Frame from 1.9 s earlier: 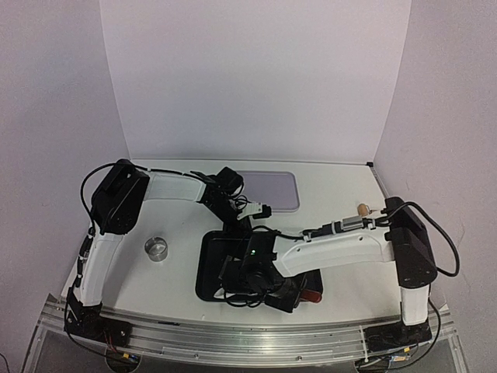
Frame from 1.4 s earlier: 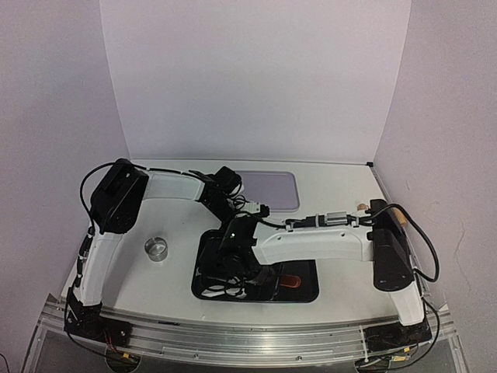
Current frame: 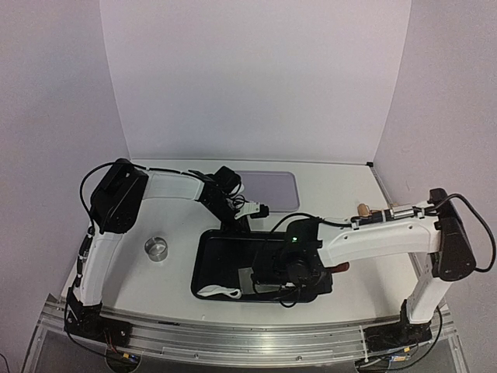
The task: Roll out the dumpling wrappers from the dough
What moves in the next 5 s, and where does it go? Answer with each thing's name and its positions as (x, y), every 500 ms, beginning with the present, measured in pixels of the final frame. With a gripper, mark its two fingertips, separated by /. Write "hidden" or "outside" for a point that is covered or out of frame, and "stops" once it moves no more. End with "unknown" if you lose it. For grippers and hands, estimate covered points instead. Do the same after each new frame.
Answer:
metal spatula with wooden handle: (287, 277) (267, 262) (266, 243) (303, 231) (313, 240) (313, 250) (315, 250) (317, 250) (309, 248) (308, 250) (310, 261)
round white dough wrapper: hidden (262, 274) (262, 274) (262, 274) (262, 274) (262, 274) (262, 275) (262, 276) (262, 276) (262, 278) (263, 287)
looped white dough scrap: (219, 291) (214, 279) (215, 282) stops
robot's right gripper: (320, 274)/(319, 267) (292, 266)/(291, 259) (298, 236)/(297, 230) (338, 234)/(339, 227) (343, 252)/(343, 246) (341, 255)/(341, 249) (340, 261)/(340, 255) (344, 250)/(344, 244) (340, 243)/(338, 238) (340, 245)/(337, 240) (342, 253)/(339, 248)

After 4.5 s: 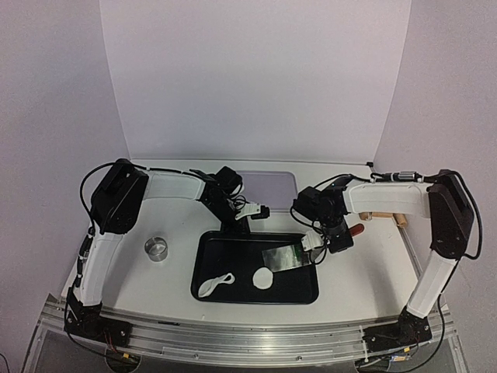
metal spatula with wooden handle: (308, 250) (310, 261) (307, 268) (295, 269) (285, 272) (293, 263) (319, 237) (330, 216) (317, 194) (303, 182) (297, 185)
round white dough wrapper: (262, 278) (263, 287) (261, 292) (256, 291) (245, 287) (252, 269) (278, 235) (290, 208) (282, 186) (272, 177) (267, 182)
robot's left gripper: (247, 235)/(247, 236) (247, 235)/(247, 236) (247, 235)/(247, 236) (247, 235)/(247, 236) (247, 235)/(247, 236) (247, 235)/(247, 236) (247, 235)/(247, 236) (247, 235)/(247, 237) (250, 218)/(251, 228) (232, 195)/(235, 205) (220, 190)/(226, 201)
robot's right gripper: (340, 244)/(338, 239) (342, 252)/(339, 247) (343, 260)/(340, 255) (328, 260)/(326, 255) (318, 267)/(316, 262) (328, 267)/(326, 261) (353, 246)/(353, 241) (356, 227)/(356, 222) (341, 206)/(342, 202) (327, 192)/(329, 187) (318, 191)/(319, 186)

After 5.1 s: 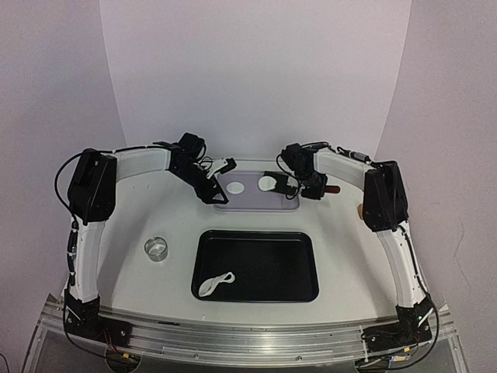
metal spatula with wooden handle: (297, 186) (299, 185) (298, 180) (301, 176) (305, 177) (311, 173) (322, 160) (333, 143) (336, 185) (338, 211) (339, 211)
robot's left gripper: (219, 190)/(226, 201) (217, 188)/(224, 200) (217, 189)/(223, 200) (216, 190)/(222, 201) (217, 190)/(223, 201) (217, 190)/(223, 201) (217, 191)/(223, 201) (216, 189)/(221, 200) (205, 176)/(213, 186) (197, 180)/(205, 190) (193, 175)/(203, 186)
robot's right gripper: (319, 192)/(320, 187) (323, 190)/(324, 185) (326, 179)/(325, 174) (329, 172)/(329, 167) (331, 173)/(330, 168) (334, 174)/(333, 169) (343, 168)/(342, 163) (356, 157)/(359, 153) (345, 217)/(350, 217) (340, 229)/(345, 229) (331, 207)/(354, 206)

